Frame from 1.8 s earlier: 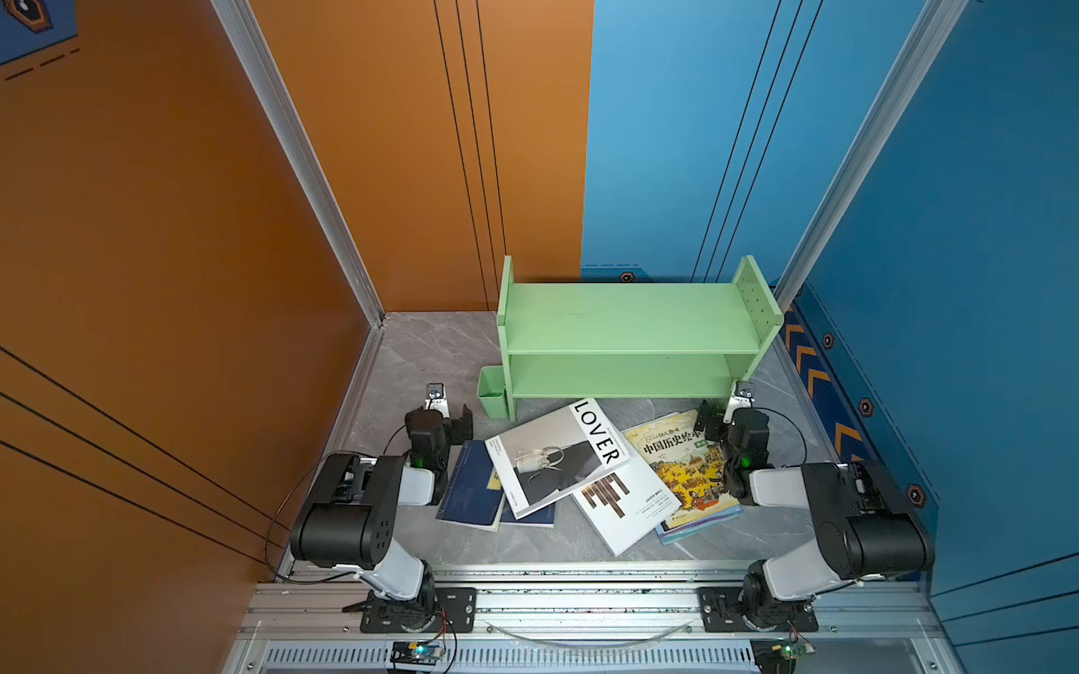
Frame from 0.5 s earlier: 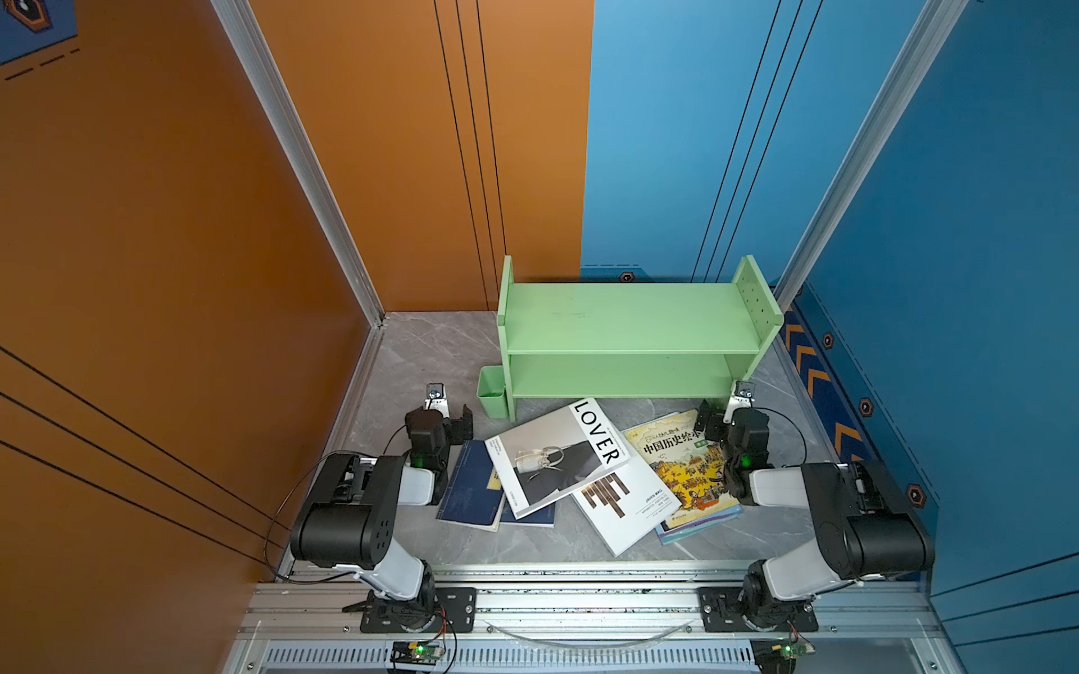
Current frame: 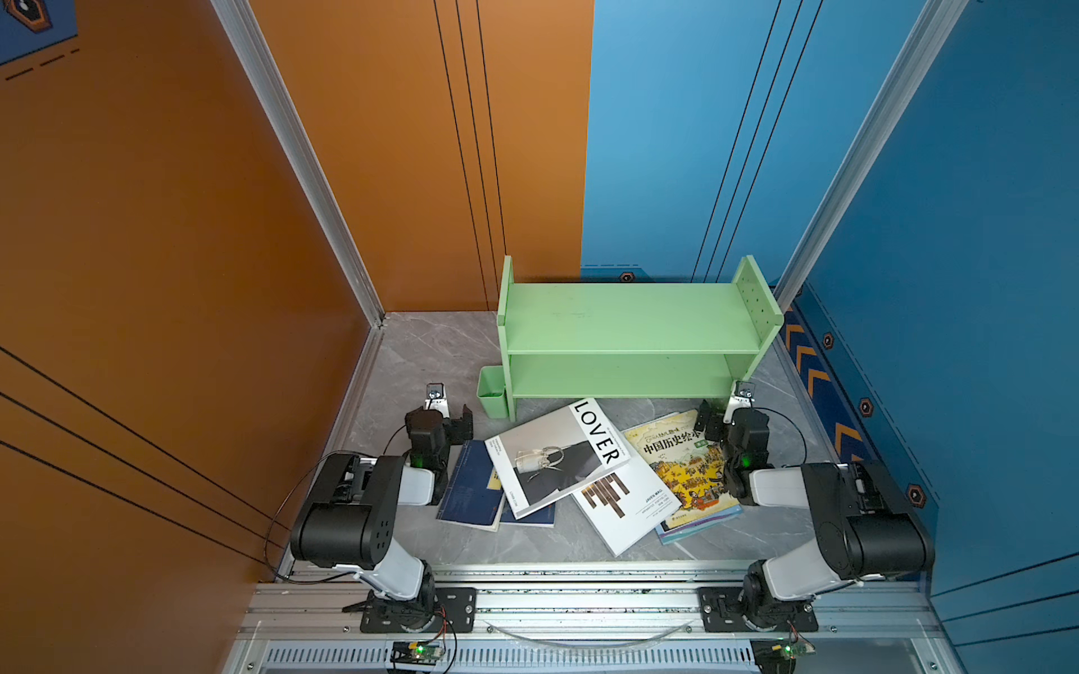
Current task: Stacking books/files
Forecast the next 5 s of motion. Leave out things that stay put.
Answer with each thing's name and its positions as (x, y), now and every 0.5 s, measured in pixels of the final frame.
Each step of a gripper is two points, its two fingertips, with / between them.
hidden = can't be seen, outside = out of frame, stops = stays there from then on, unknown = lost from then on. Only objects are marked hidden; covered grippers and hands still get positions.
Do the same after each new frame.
robot's left gripper: (425, 409)/(465, 407) (425, 409)/(465, 407) (425, 409)/(465, 407) (425, 408)/(465, 407) (425, 408)/(465, 408) (425, 408)/(465, 408) (425, 408)/(465, 408) (424, 404)/(465, 404) (443, 386)/(489, 385) (499, 437)/(537, 428) (477, 465)/(509, 443)
robot's right gripper: (704, 403)/(747, 409) (704, 403)/(747, 409) (704, 403)/(747, 409) (704, 403)/(747, 409) (704, 403)/(747, 409) (704, 403)/(747, 409) (704, 403)/(747, 409) (702, 396)/(745, 401) (701, 379)/(746, 385) (649, 415)/(686, 427) (619, 418)/(655, 431)

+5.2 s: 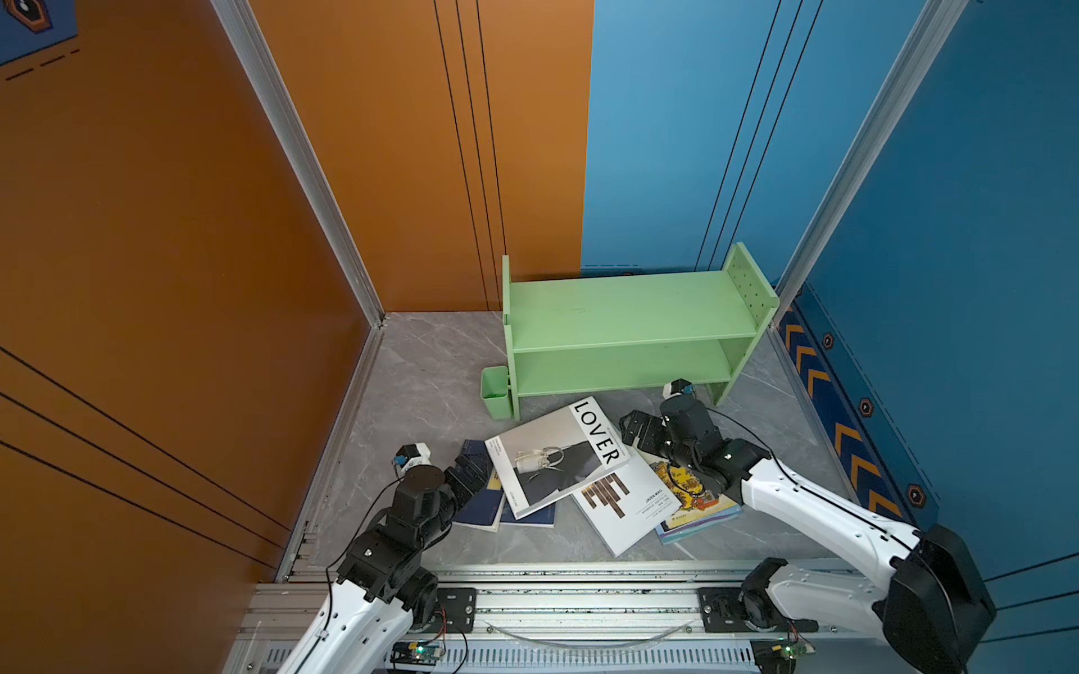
white LOVER book: (556, 453) (555, 453) (548, 455) (541, 448) (540, 444) (542, 437) (564, 422) (572, 410) (575, 403) (579, 393) (583, 387)
robot's left gripper: (459, 484)/(486, 457) (476, 498)/(499, 468) (494, 484)/(515, 458) (502, 468)/(520, 446) (506, 460)/(516, 447) (511, 453)/(518, 442) (524, 436)/(531, 426) (528, 415)/(536, 405) (530, 412)/(537, 402) (531, 402)/(537, 393) (533, 397)/(539, 388)
robot's right gripper: (621, 421)/(658, 434) (579, 433)/(615, 438) (571, 436)/(605, 440) (566, 432)/(597, 438) (564, 427)/(595, 434) (569, 415)/(599, 423) (600, 386)/(629, 397) (628, 370)/(656, 384) (632, 368)/(660, 382) (641, 351)/(668, 366) (651, 344)/(676, 360)

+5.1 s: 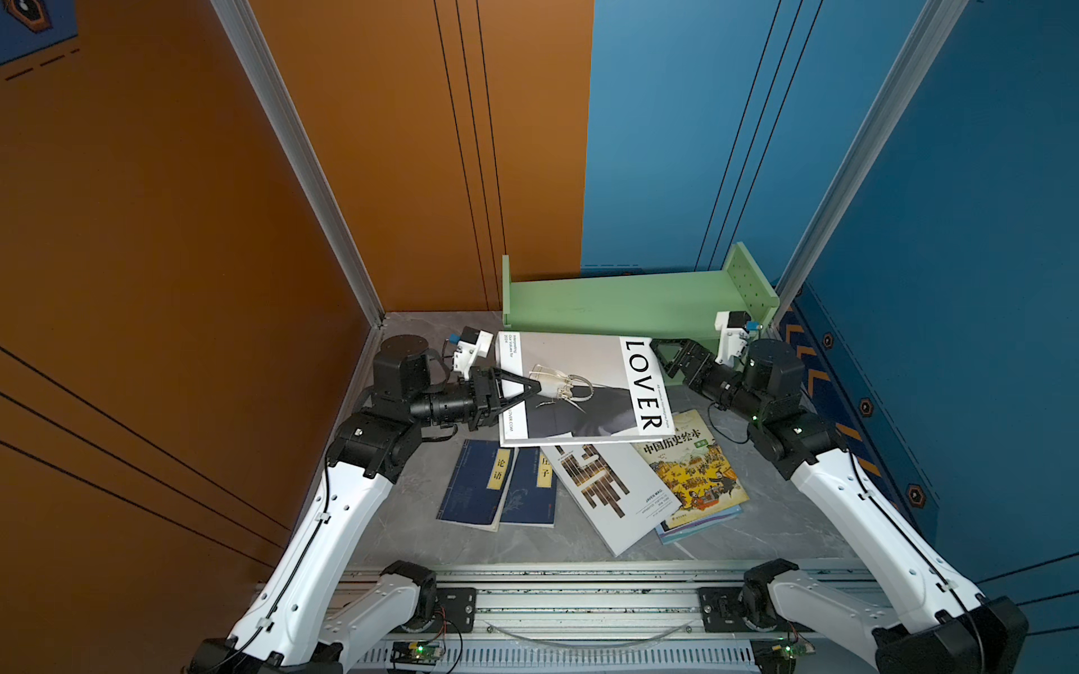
white LOVER book: (583, 386) (591, 373) (601, 360) (607, 349) (611, 345) (612, 343) (613, 333) (615, 320) (629, 296) (641, 273) (652, 248)
robot's left gripper: (534, 397)/(540, 388) (537, 387)/(543, 378) (543, 372)/(547, 366) (550, 360)/(553, 355) (553, 358)/(556, 352) (553, 356)/(556, 351) (552, 350)/(555, 345) (554, 335)/(556, 331) (565, 313)/(567, 308) (578, 294)/(579, 290) (592, 272)/(596, 266)
robot's right gripper: (652, 343)/(677, 359) (664, 334)/(686, 351) (668, 333)/(690, 351) (671, 332)/(691, 351) (672, 332)/(692, 350) (673, 331)/(693, 350) (675, 329)/(693, 348) (677, 325)/(694, 343) (688, 315)/(701, 335) (708, 302)/(715, 323) (720, 292)/(721, 314)

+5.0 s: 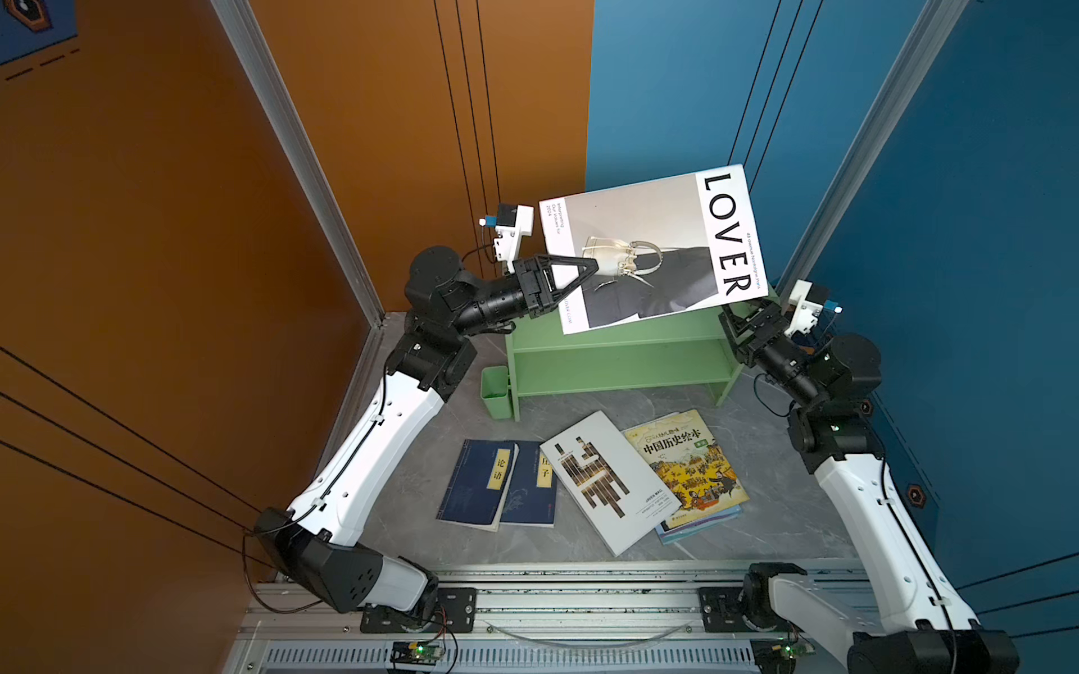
white LOVER book: (652, 248) (667, 216) (673, 213) (679, 213) (666, 225) (631, 255) (623, 284) (621, 296) (619, 301) (619, 304) (610, 305)
robot's left gripper: (592, 272)/(596, 266) (613, 245)/(618, 236) (622, 238)/(627, 228) (632, 239)/(636, 227) (626, 249)/(631, 236) (587, 263)/(594, 250) (587, 298)/(597, 286) (583, 302)/(597, 285) (557, 312)/(587, 286) (543, 305)/(584, 291) (549, 303)/(593, 294)
robot's right gripper: (720, 292)/(721, 314) (733, 285)/(728, 310) (735, 286)/(726, 308) (668, 261)/(666, 277) (658, 260)/(658, 275) (668, 283)/(677, 303) (704, 298)/(726, 319) (670, 303)/(697, 321) (666, 301)/(694, 319) (666, 300)/(694, 316) (663, 290)/(694, 304)

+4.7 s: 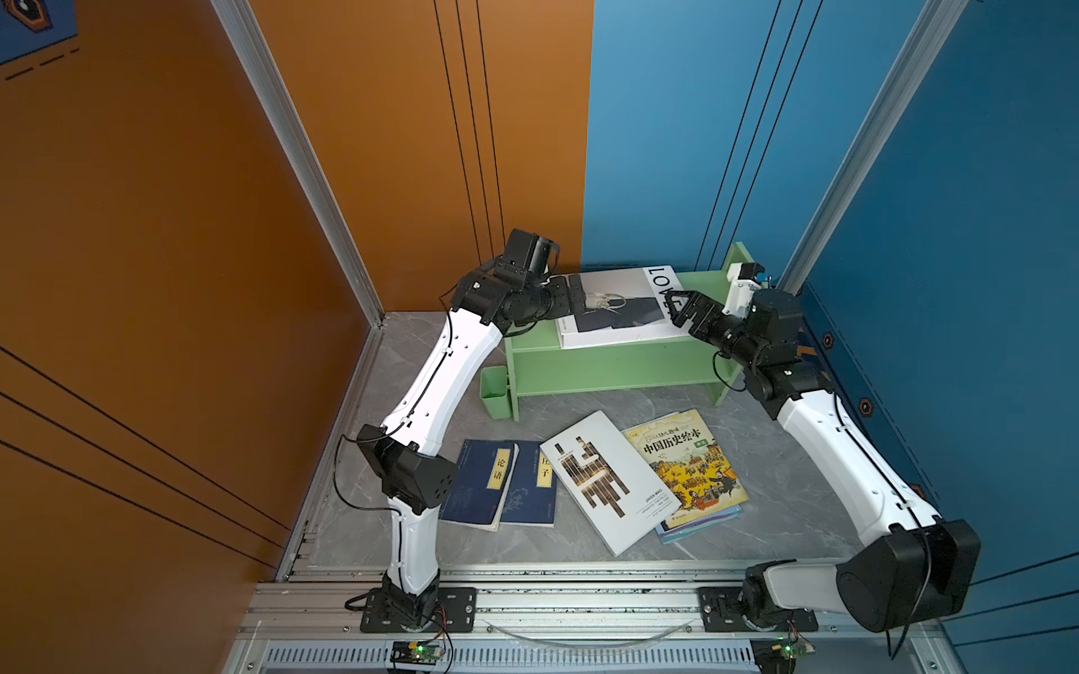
white LOVER book: (619, 305) (605, 305) (590, 307) (577, 313) (577, 313) (577, 313) (582, 315) (586, 316) (584, 313) stops
robot's left gripper: (542, 308)/(585, 297) (552, 304)/(596, 295) (529, 298)/(579, 293) (516, 303)/(566, 301) (503, 331)/(554, 327) (513, 341)/(562, 334) (519, 338)/(567, 328) (525, 339)/(572, 330) (524, 333)/(570, 325) (508, 333)/(557, 327) (513, 339)/(561, 334)
robot's right gripper: (668, 295)/(698, 309) (652, 299)/(683, 312) (621, 303)/(653, 311) (611, 307)/(645, 314) (619, 309)/(653, 318) (624, 305)/(659, 313) (611, 315)/(644, 321) (621, 324)/(654, 330) (617, 319)/(650, 326) stops

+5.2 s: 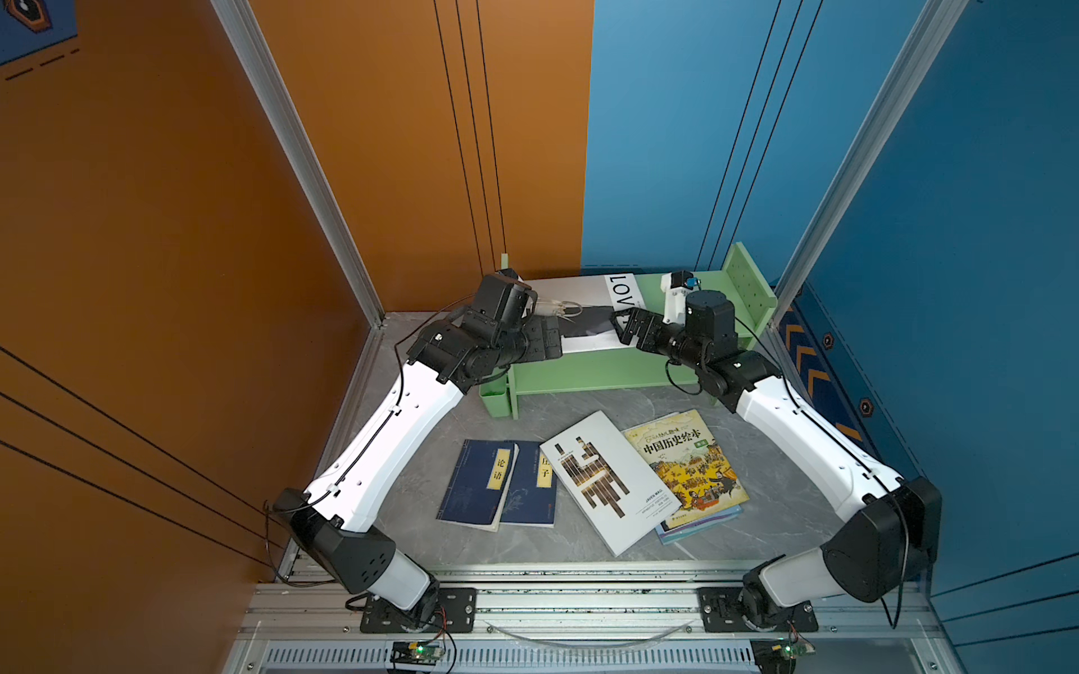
white LOVER book: (577, 313) (593, 308) (600, 298) (604, 292) (605, 292) (605, 292) (620, 293) (638, 300) (655, 305) stops
robot's left gripper: (512, 341)/(559, 335) (520, 342)/(566, 335) (598, 351)/(643, 353) (556, 299)/(604, 307) (544, 281)/(588, 285) (528, 280)/(572, 279) (557, 298)/(599, 293) (610, 330)/(655, 333) (618, 340)/(665, 348) (576, 277)/(619, 281) (572, 263)/(608, 260)
robot's right gripper: (612, 316)/(645, 324) (618, 313)/(651, 322) (676, 292)/(707, 310) (646, 290)/(678, 306) (623, 297)/(658, 312) (618, 292)/(654, 307) (624, 284)/(658, 299) (646, 272)/(675, 286) (673, 268)/(707, 282) (696, 291)/(735, 311) (682, 309)/(719, 334)

